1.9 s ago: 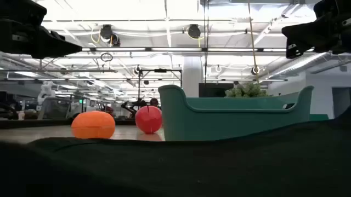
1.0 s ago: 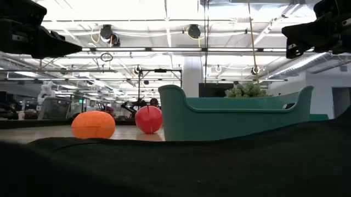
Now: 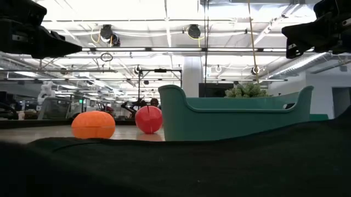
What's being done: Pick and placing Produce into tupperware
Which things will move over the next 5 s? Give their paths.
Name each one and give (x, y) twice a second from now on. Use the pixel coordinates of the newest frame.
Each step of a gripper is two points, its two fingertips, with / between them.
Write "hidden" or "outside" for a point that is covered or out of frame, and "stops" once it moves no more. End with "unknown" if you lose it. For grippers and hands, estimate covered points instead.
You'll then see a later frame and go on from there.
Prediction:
robot's left gripper: (82, 49)/(81, 49) (82, 49)/(81, 49) (82, 49)/(81, 49) (83, 37)/(83, 36) (85, 27)/(84, 26) (85, 30)/(85, 29) (85, 34)/(85, 33) (85, 33)/(85, 33) (85, 26)/(85, 25) (85, 30)/(85, 29) (85, 34)/(85, 33)
robot's right gripper: (283, 30)/(283, 30) (283, 30)/(283, 30) (283, 30)/(283, 30) (283, 28)/(283, 28) (283, 30)/(283, 30) (276, 35)/(276, 35) (275, 36)/(275, 36) (260, 35)/(260, 35) (236, 8)/(236, 8) outside (197, 19)/(197, 19)

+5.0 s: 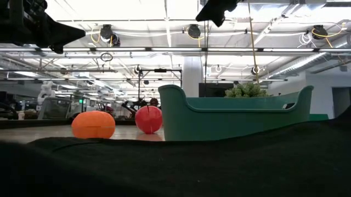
robot's left gripper: (85, 34)/(85, 33) (86, 40)/(85, 39) (86, 41)/(86, 41) (86, 46)/(86, 46) (86, 46)/(86, 46) (86, 46)/(86, 46) (86, 50)/(85, 50) stops
robot's right gripper: (197, 19)/(197, 19) (212, 40)/(212, 40) (208, 43)/(208, 43) (207, 41)/(207, 41) (221, 53)/(211, 56) (230, 67)/(204, 72) (237, 83)/(211, 90) (239, 97)/(213, 102) (243, 108)/(215, 111) (241, 116)/(213, 117) (237, 115)/(213, 116)

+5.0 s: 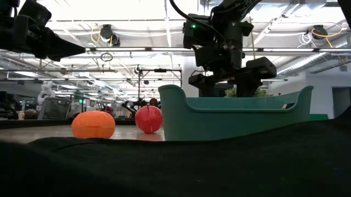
green striped toy watermelon: hidden hidden (222, 96) (224, 69) (218, 49) (209, 34) (202, 36) (200, 64) (201, 78) (200, 90) (208, 99)
robot's right gripper: (237, 115)/(213, 116) (237, 115)/(213, 116) (231, 92)/(212, 94) (233, 62)/(216, 67) (230, 30)/(217, 40) (227, 30)/(209, 43) (215, 20)/(189, 34) (215, 62)/(188, 69) (226, 78)/(190, 75) (217, 87)/(183, 82) (228, 100)/(190, 93)

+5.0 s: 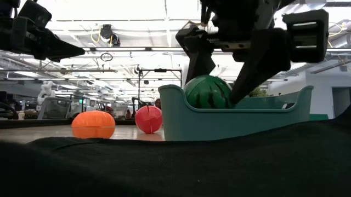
green striped toy watermelon: (208, 99) (205, 106) (205, 110) stops
robot's right gripper: (228, 100)/(190, 93) (222, 111)/(188, 102) (221, 111)/(189, 104) (223, 111)/(189, 104) (218, 93)/(186, 89) (214, 76)/(189, 75) (201, 75)/(200, 75) (185, 16)/(185, 16) outside outside outside

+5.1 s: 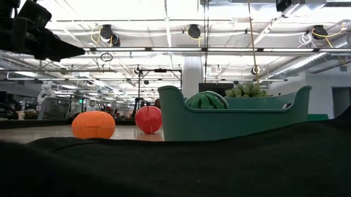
robot's left gripper: (85, 52)/(85, 52) (85, 52)/(85, 52) (85, 51)/(85, 51) (89, 28)/(89, 28) outside outside (186, 5)/(186, 4) outside (187, 24)/(187, 23) (179, 44)/(178, 43) (169, 48)/(168, 48)
robot's right gripper: outside (270, 1)/(270, 1) (268, 21)/(268, 21) (268, 22)/(268, 22) (268, 25)/(268, 25) (268, 26)/(268, 26) (268, 29)/(268, 29) (267, 30)/(267, 30) (264, 35)/(264, 35) stops

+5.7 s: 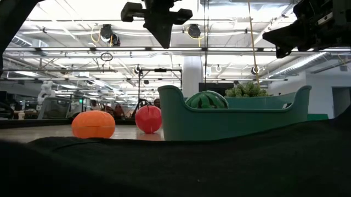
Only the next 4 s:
robot's left gripper: (168, 49)/(166, 49) (176, 47)/(164, 48) (181, 45)/(164, 46) (178, 53)/(157, 55) (164, 80)/(141, 80) (172, 81)/(143, 83) (172, 90)/(138, 90) (165, 109)/(130, 111) (169, 116)/(135, 120)

